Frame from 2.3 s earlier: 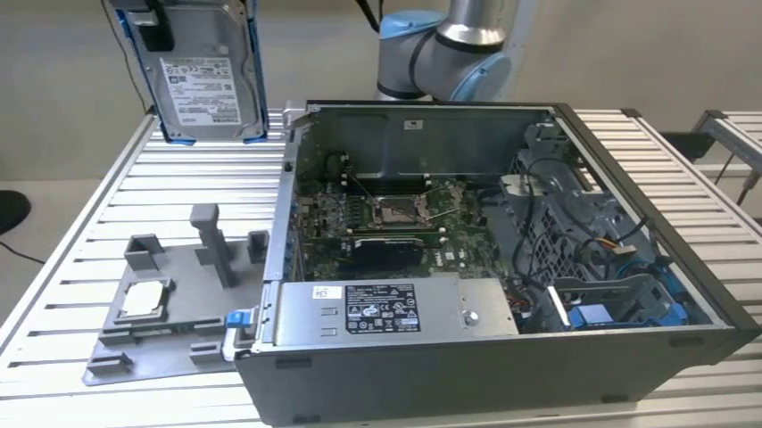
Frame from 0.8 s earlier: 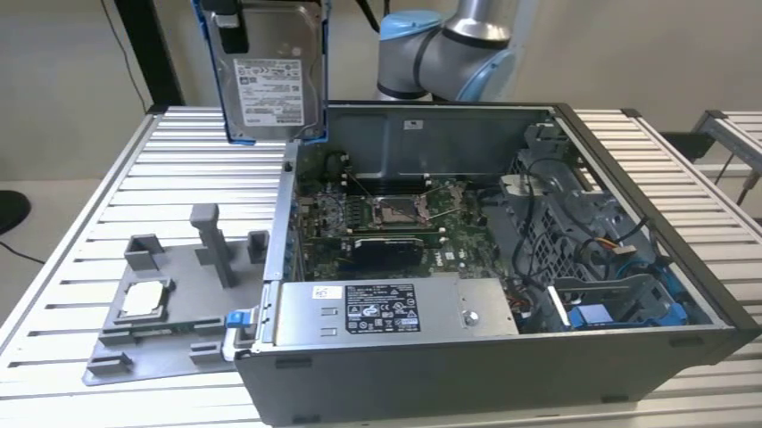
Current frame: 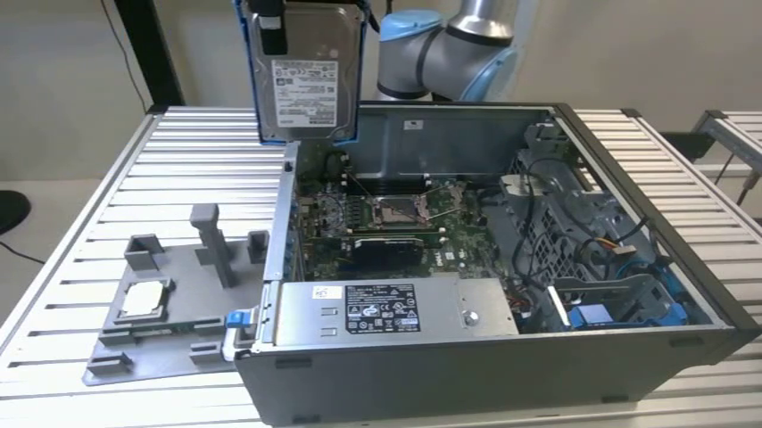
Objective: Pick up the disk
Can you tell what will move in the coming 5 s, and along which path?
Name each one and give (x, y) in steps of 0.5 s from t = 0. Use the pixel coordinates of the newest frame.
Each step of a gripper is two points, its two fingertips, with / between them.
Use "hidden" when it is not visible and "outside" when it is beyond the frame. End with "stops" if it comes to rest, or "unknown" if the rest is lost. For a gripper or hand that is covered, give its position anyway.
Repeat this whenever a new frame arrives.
hard disk in blue caddy: (306, 75) (328, 75) (349, 77) (365, 80) (379, 85) (393, 93) (403, 101) (420, 106) (439, 110) (464, 112) (483, 117)
gripper: (283, 43)/(283, 43) (307, 44)/(307, 44) (328, 46)/(328, 46) (347, 50)/(347, 50) (361, 56)/(361, 56) (373, 63)/(373, 63) (383, 71)/(383, 71) (395, 77)/(395, 77) (419, 81)/(419, 81) (445, 83)/(445, 83) (466, 87)/(466, 87)

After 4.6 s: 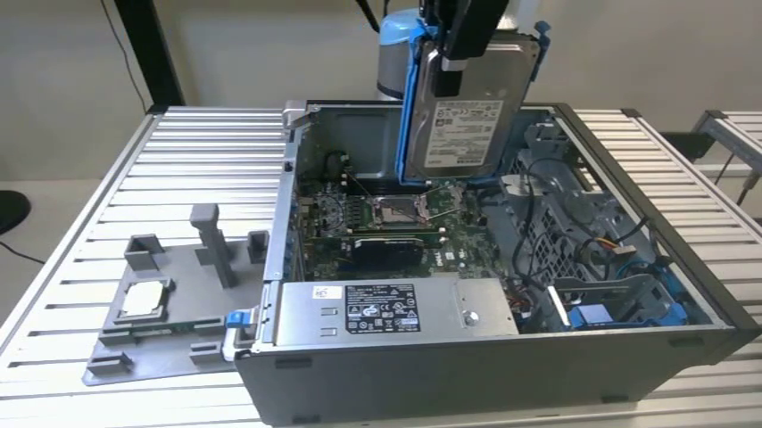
hard disk in blue caddy: (469, 113) (486, 118) (500, 124) (509, 131) (515, 137) (520, 144) (526, 152) (535, 157) (545, 162) (559, 166) (574, 170)
gripper: (451, 84)/(451, 84) (470, 88)/(470, 88) (482, 94)/(482, 94) (491, 102)/(491, 102) (498, 109)/(498, 109) (502, 116)/(502, 116) (507, 124)/(507, 124) (512, 131)/(512, 131) (524, 135)/(524, 135) (542, 138)/(542, 138) (559, 141)/(559, 141)

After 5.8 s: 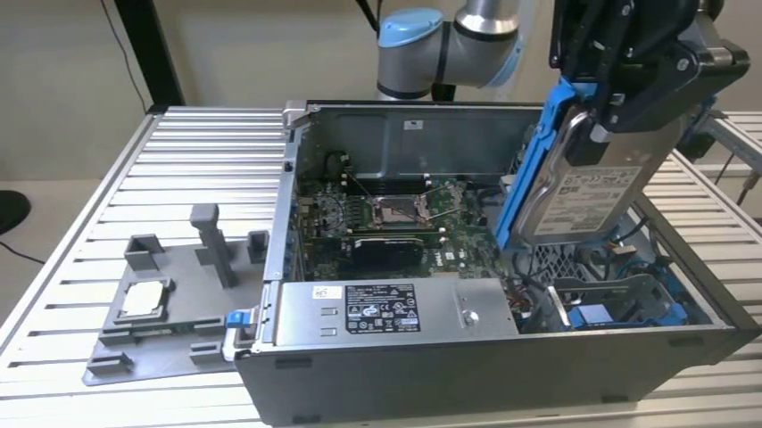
hard disk in blue caddy: (599, 177) (611, 183) (621, 189) (629, 192) (630, 191) (636, 190) (647, 191) (664, 196) (681, 201) (695, 210) (699, 215)
gripper: (584, 147)/(584, 147) (597, 153)/(597, 153) (610, 159)/(610, 159) (617, 162)/(617, 162) (617, 161)/(617, 161) (620, 161)/(620, 161) (635, 162)/(635, 162) (656, 168)/(656, 168) (671, 172)/(671, 172) (687, 180)/(687, 180) (692, 189)/(692, 189)

